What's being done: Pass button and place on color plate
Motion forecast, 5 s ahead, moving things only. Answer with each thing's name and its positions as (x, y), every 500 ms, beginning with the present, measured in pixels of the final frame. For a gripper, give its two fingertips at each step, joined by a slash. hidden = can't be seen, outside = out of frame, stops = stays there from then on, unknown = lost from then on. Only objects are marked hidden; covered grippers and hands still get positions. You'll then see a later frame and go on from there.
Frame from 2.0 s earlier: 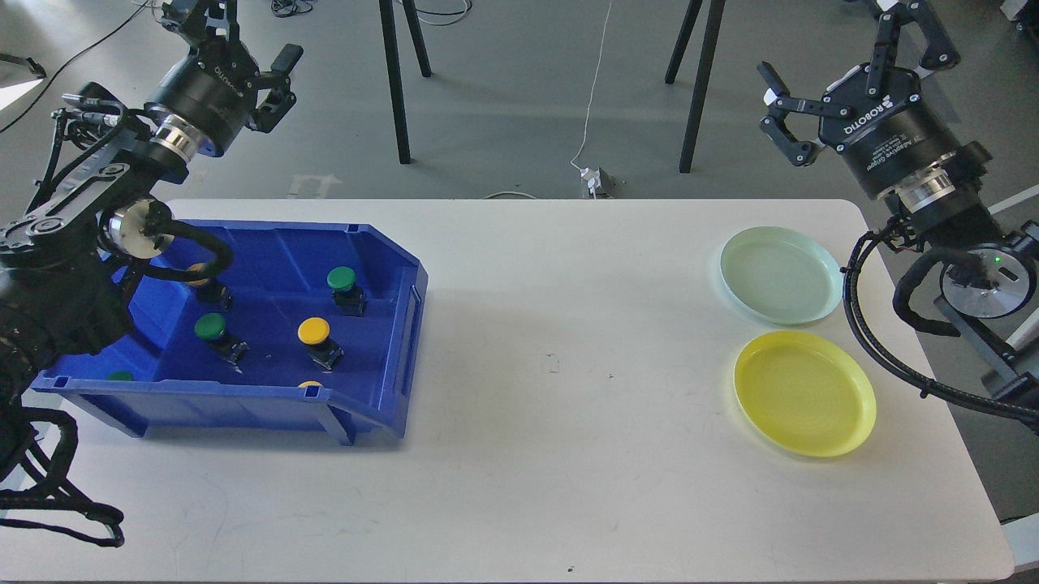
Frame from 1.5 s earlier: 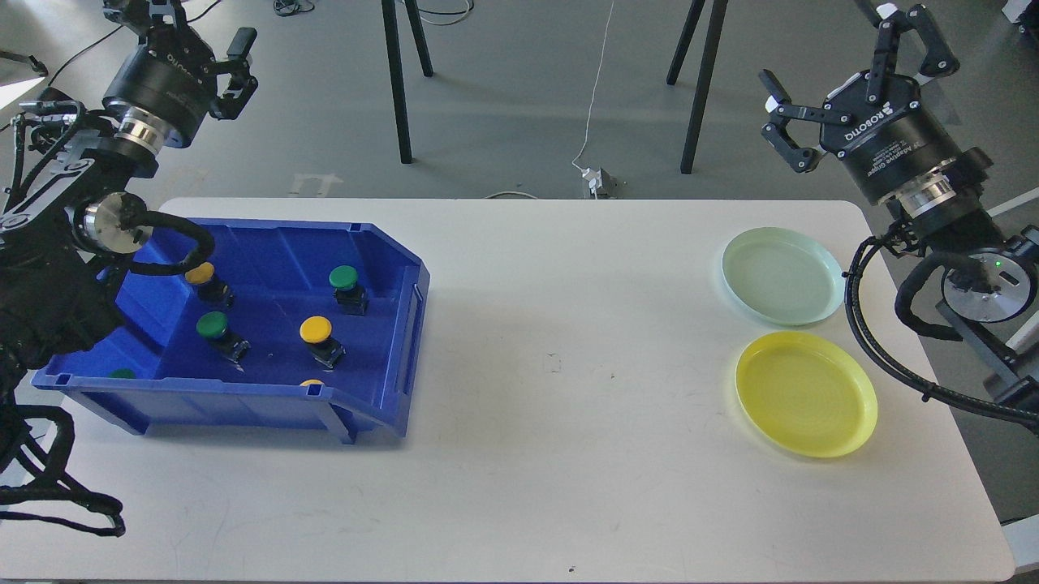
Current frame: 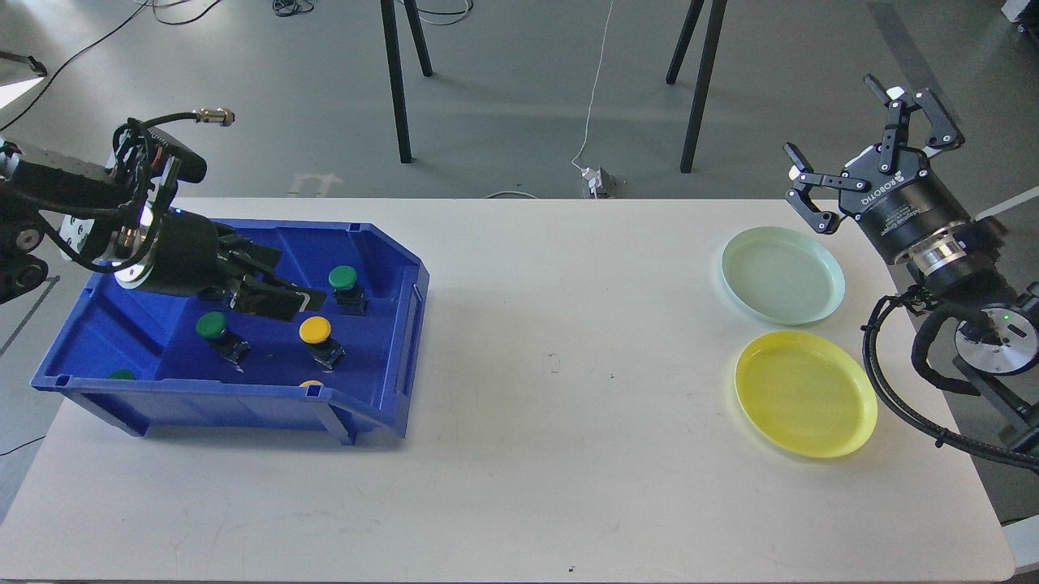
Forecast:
yellow push button: (320, 342) (320, 342) (320, 342) (321, 342) (321, 342) (322, 342) (318, 332) (331, 289) (409, 221) (535, 188) (542, 195)
robot's left gripper: (316, 291)/(272, 256) (324, 320)/(281, 286) (327, 334)/(283, 302) (336, 339)/(294, 309) (329, 349)/(291, 324) (337, 346)/(308, 327) (327, 341)/(317, 334) (296, 270)/(287, 264) (339, 186)/(330, 187) (529, 181)/(525, 193) (542, 193)/(538, 205)
robot's right gripper: (865, 75)/(790, 138) (863, 93)/(790, 154) (864, 105)/(791, 164) (864, 114)/(793, 173) (864, 120)/(794, 178) (867, 126)/(796, 183) (867, 126)/(797, 184) (867, 132)/(797, 189) (894, 116)/(819, 172) (811, 114)/(747, 178) (666, 144)/(619, 212)

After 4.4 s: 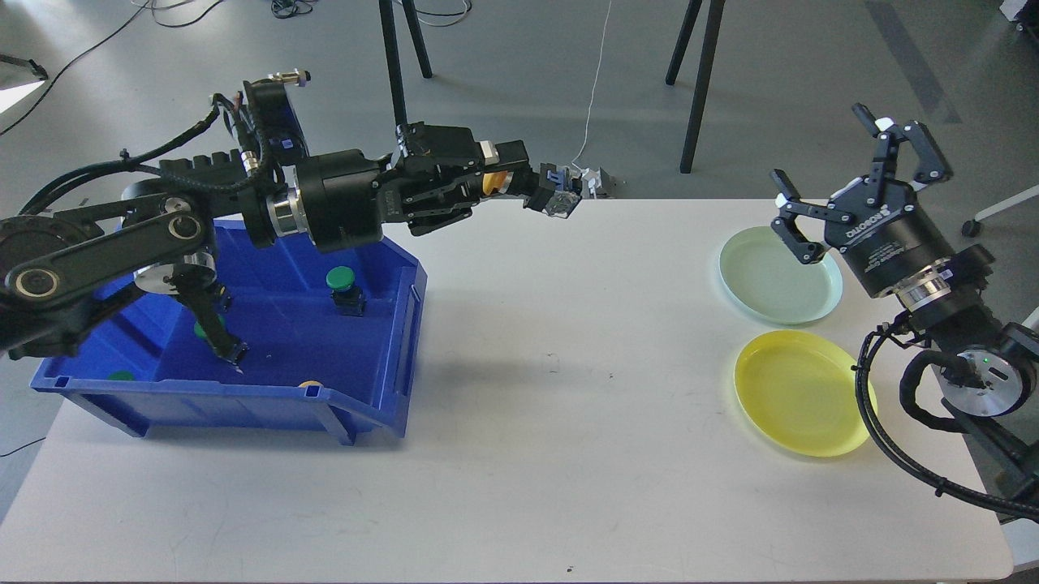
yellow push button: (534, 187) (541, 193) (548, 200) (550, 198) (548, 198) (544, 195) (562, 192) (786, 262) (802, 348) (800, 377) (801, 383)
robot's left gripper: (513, 169)/(509, 181) (542, 193)/(539, 206) (542, 193)/(539, 206) (535, 183)/(532, 196) (533, 183)/(530, 196) (531, 173)/(525, 205) (533, 168)/(525, 214) (533, 166)/(524, 212) (531, 163)/(524, 211) stops
robot's right gripper: (862, 103)/(784, 162) (675, 146)/(631, 213) (617, 165)/(573, 235) (586, 168)/(542, 239) (559, 176)/(536, 213) (545, 184)/(542, 189) (560, 181)/(558, 185) (802, 259)/(801, 261) (852, 356)/(853, 359) (802, 363)/(810, 378) (802, 355)/(819, 386)

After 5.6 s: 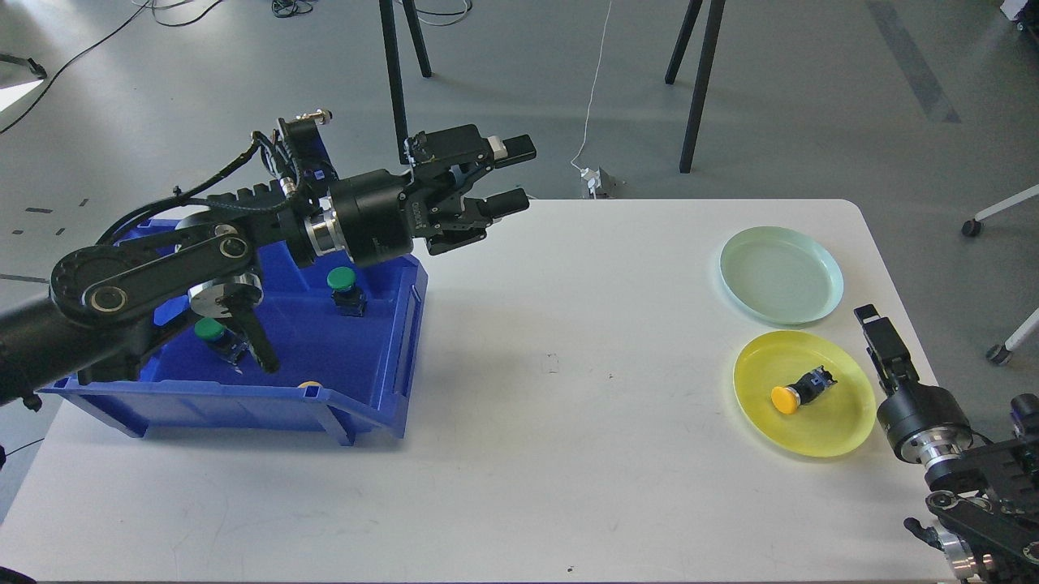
green push button: (221, 339) (221, 339) (221, 339) (221, 339) (221, 339) (221, 339) (221, 339) (222, 338) (222, 337) (227, 329) (219, 316)
robot's left gripper: (527, 158)/(521, 208) (408, 112)/(406, 164) (217, 249)/(168, 240) (212, 308)/(161, 296) (226, 328)/(176, 319) (231, 324)/(180, 317) (230, 325)/(181, 318) (224, 341)/(178, 335) (217, 340)/(194, 337) (222, 333)/(206, 331) (210, 323)/(194, 320)
robot's right gripper: (862, 306)/(872, 342) (943, 67)/(904, 122) (888, 48)/(829, 111) (914, 68)/(850, 128) (910, 76)/(846, 136) (907, 86)/(845, 146) (909, 87)/(846, 147) (909, 89)/(846, 148) (911, 95)/(848, 154) stops

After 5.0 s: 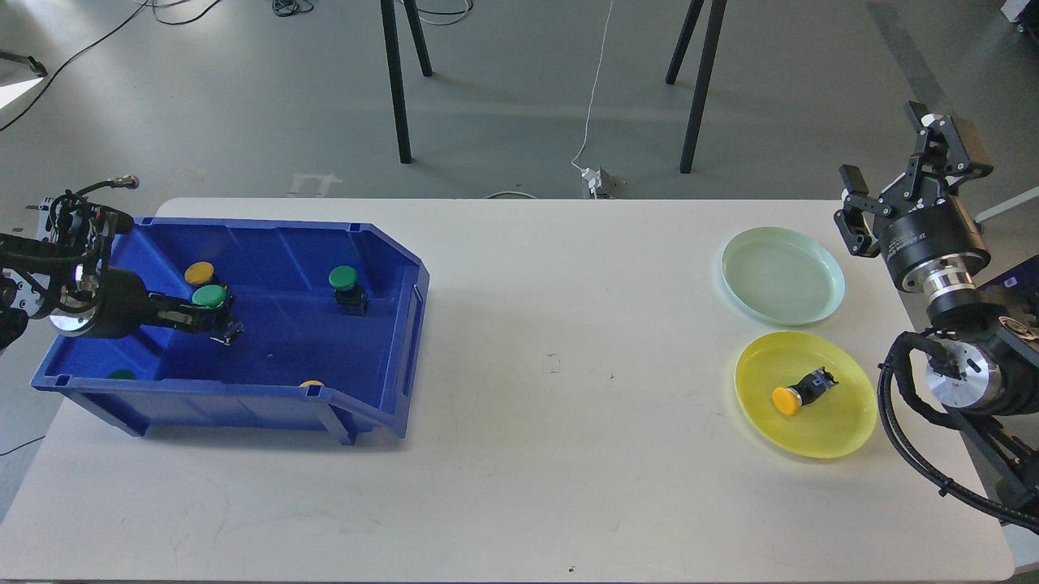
green push button: (218, 315) (212, 243) (293, 78) (463, 63) (504, 74) (496, 68) (505, 73) (518, 78) stops
robot's left gripper: (210, 321)/(194, 318) (175, 246)/(158, 242) (273, 86)/(261, 89) (454, 70)/(447, 81) (491, 81)/(485, 96) (482, 75)/(478, 90) (490, 83)/(486, 99) (505, 86)/(500, 101) stops
robot's right gripper: (910, 102)/(849, 160) (910, 102)/(848, 160) (910, 102)/(848, 160) (881, 109)/(826, 168) (713, 56)/(675, 119) (605, 59)/(575, 119) (571, 51)/(546, 112) (563, 54)/(541, 115) (565, 45)/(545, 106) (545, 57)/(531, 117) (538, 47)/(526, 101)

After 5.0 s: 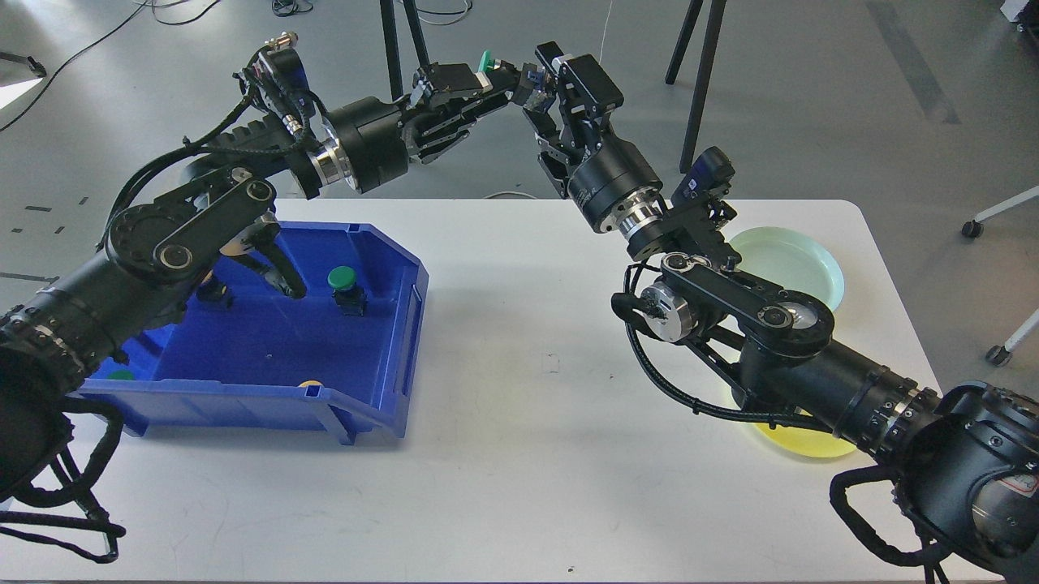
green push button: (518, 81) (516, 81) (514, 80) (513, 79) (513, 78) (517, 77) (647, 140) (794, 225) (825, 263) (789, 264) (778, 264)
robot's left gripper: (505, 89)/(500, 105) (504, 89)/(499, 105) (503, 89)/(498, 106) (502, 88)/(496, 106) (495, 68)/(486, 108) (490, 62)/(482, 106) (488, 61)/(480, 106) (483, 58)/(476, 104) (483, 58)/(476, 104) (477, 55)/(471, 103) (324, 7)/(346, 69)
robot's right gripper: (538, 47)/(526, 100) (538, 43)/(527, 92) (521, 70)/(517, 96) (516, 75)/(514, 90) (515, 78)/(513, 92) (523, 70)/(520, 83) (749, 119)/(743, 131) (861, 232)/(863, 243) (833, 251)/(843, 281) (826, 239)/(839, 280) (810, 49)/(786, 108)

